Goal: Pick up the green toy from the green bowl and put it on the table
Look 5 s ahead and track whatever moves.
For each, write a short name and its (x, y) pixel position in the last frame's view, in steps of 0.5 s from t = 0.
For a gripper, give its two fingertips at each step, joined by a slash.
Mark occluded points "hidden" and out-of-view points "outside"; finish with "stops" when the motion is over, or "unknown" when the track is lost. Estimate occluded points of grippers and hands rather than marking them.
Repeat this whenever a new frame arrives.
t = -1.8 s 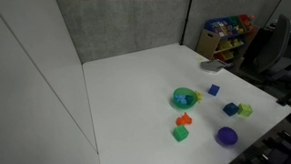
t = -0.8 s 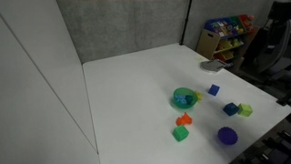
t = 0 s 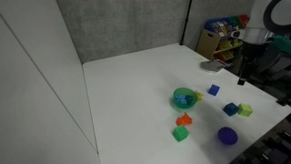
gripper: (242, 76)/(241, 85) (221, 80)/(220, 89) (205, 82)/(204, 91) (200, 84)/(199, 94) (199, 88)/(199, 97) (195, 89)/(195, 99) (193, 89)/(193, 100) (194, 91)/(194, 101) (193, 91)/(193, 101) (189, 89)/(190, 100) (190, 92)/(192, 103)

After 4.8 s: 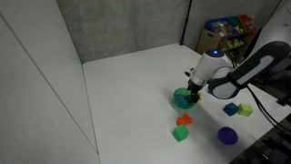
dark teal toy: (189, 99) (189, 99) (188, 98) (188, 97) (191, 92) (204, 87) (216, 97) (218, 99) (221, 104) stops
gripper: (189, 91)/(191, 102) (191, 95)/(193, 103) (192, 97)/(193, 99) (192, 95)/(193, 97) (195, 90)/(195, 91) (208, 84)/(209, 86) (227, 85)/(227, 88) (237, 80)/(238, 89) (250, 75)/(253, 84) (255, 69)/(254, 77) (250, 66)/(240, 71)

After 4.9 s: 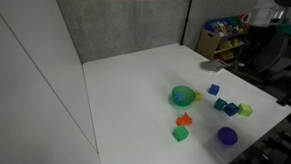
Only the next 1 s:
gripper: (250, 66)/(241, 72) (251, 56)/(236, 61) (261, 45)/(245, 50)

